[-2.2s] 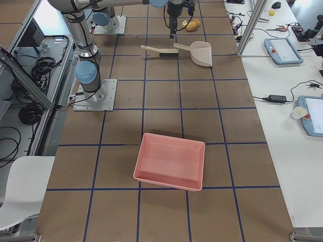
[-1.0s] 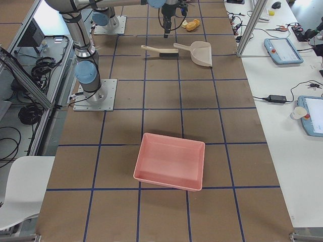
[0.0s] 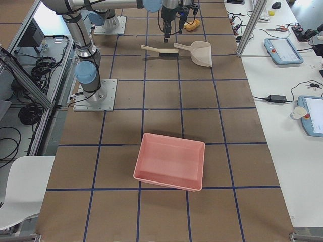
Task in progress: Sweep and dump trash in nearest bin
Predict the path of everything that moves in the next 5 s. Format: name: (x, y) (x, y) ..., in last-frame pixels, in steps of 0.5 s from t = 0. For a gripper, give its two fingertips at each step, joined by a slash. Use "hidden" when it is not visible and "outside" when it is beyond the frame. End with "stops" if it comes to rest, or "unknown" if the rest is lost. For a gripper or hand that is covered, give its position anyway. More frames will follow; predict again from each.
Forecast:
beige dustpan: (198, 52) (198, 52) (198, 52) (198, 52) (199, 53) (199, 53) (201, 49) (205, 35) (207, 21) (204, 7) (199, 1)
robot's left gripper: (182, 28)/(180, 34) (181, 37)/(179, 43) (179, 41)/(177, 48) (178, 43)/(177, 50) (179, 45)/(178, 51) (179, 47)/(179, 50) (181, 45)/(181, 48) (185, 37)/(185, 40) (186, 17)/(186, 19) outside/(183, 2) outside
robot's right gripper: (165, 33)/(165, 42) (165, 33)/(166, 42) (165, 33)/(166, 42) (165, 32)/(166, 42) (165, 32)/(166, 42) (165, 32)/(166, 42) (165, 32)/(166, 41) (165, 32)/(166, 41) (165, 31)/(165, 40) (163, 28)/(163, 36) (157, 25)/(156, 33)

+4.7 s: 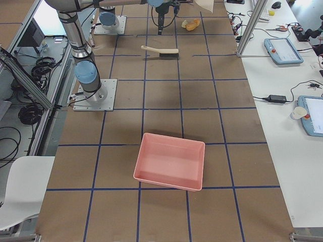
beige dustpan: (202, 2) (196, 1) (192, 1) (189, 1) (188, 2) (188, 2) stops
robot's right gripper: (160, 27)/(160, 35) (155, 25)/(154, 32) (153, 26)/(151, 33) (153, 29)/(150, 35) (153, 29)/(150, 35) (151, 31)/(148, 37) (150, 36)/(147, 42) (149, 40)/(148, 47) (150, 41)/(149, 48) (151, 42)/(149, 48) (148, 43)/(146, 50)

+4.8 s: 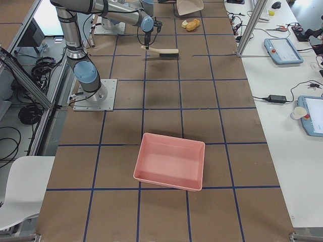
beige hand brush with black bristles: (163, 51) (163, 51) (163, 51) (163, 52) (163, 53) (165, 52) (167, 49) (170, 46) (174, 41) (180, 35) (185, 29)
robot's right gripper: (149, 42)/(147, 49) (146, 44)/(144, 51) (146, 46)/(144, 53) (146, 47)/(144, 54) (145, 49)/(144, 52) (146, 50)/(145, 52) (146, 50)/(146, 52) (151, 44)/(150, 46) (158, 36)/(157, 38) (164, 31)/(164, 34) (167, 29)/(167, 31)

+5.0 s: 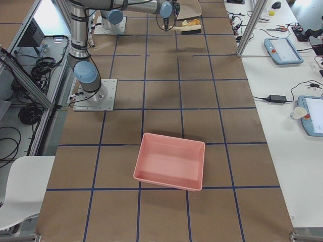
beige hand brush with black bristles: (185, 29) (187, 29) (189, 29) (190, 28) (190, 28) (190, 27) (190, 26) (190, 26) (190, 24) (189, 23) (188, 21)
orange-brown bread roll: (191, 26) (191, 26) (191, 26) (191, 26) (191, 25) (191, 24) (191, 24) (191, 23) (191, 22) (191, 20) (190, 18)
robot's right gripper: (167, 29)/(167, 31) (169, 28)/(169, 30) (172, 29)/(172, 31) (172, 30)/(173, 32) (173, 29)/(173, 31) (173, 30)/(173, 32) (174, 28)/(174, 30) (174, 28)/(174, 30) (174, 26)/(174, 28) (173, 25)/(173, 27) (172, 24)/(172, 26)

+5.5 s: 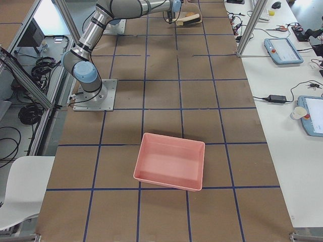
beige hand brush with black bristles: (186, 19) (185, 17) (186, 16) (186, 16) (187, 15) (188, 13) (189, 11) (188, 18) (186, 31) (182, 38) (178, 44)
beige dustpan: (188, 13) (188, 13) (188, 14) (188, 14) (188, 14) (188, 14) (189, 14) (188, 10) (187, 3) hidden hidden
orange-brown bread roll: (190, 16) (189, 15) (188, 14) (188, 15) (187, 15) (187, 15) (188, 15) (187, 10) (186, 4) hidden hidden
small yellow chunk: (197, 20) (197, 19) (197, 19) (197, 19) (196, 19) (196, 18) (196, 18) (195, 13) (194, 5) hidden hidden
robot's left gripper: outside outside (185, 0)/(182, 0) (184, 1)/(181, 1) (184, 1)/(180, 1) (184, 1)/(180, 2) (183, 1)/(180, 1) outside outside outside outside
robot's right gripper: (170, 22)/(170, 24) (168, 20)/(168, 22) (168, 19)/(168, 21) (168, 19)/(168, 21) (169, 18)/(169, 20) (169, 13)/(170, 16) (171, 11)/(171, 13) (172, 17)/(172, 20) (169, 29)/(168, 31) (165, 37)/(164, 39) (161, 42)/(161, 44)

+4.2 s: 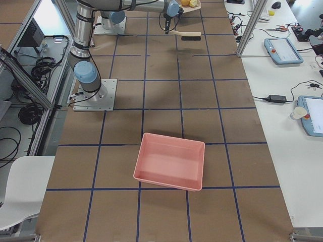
beige hand brush with black bristles: (185, 35) (181, 40) (176, 45) (172, 48) (168, 47) (165, 47) (164, 49) (164, 50) stops
robot's right gripper: (167, 32)/(167, 34) (164, 38)/(164, 40) (159, 44)/(159, 46) (153, 43)/(153, 45) (149, 42)/(148, 44) (147, 44)/(146, 46) (146, 46)/(145, 48) (146, 46)/(146, 48) (147, 46)/(146, 50) (151, 41)/(150, 47) (157, 32)/(156, 39)

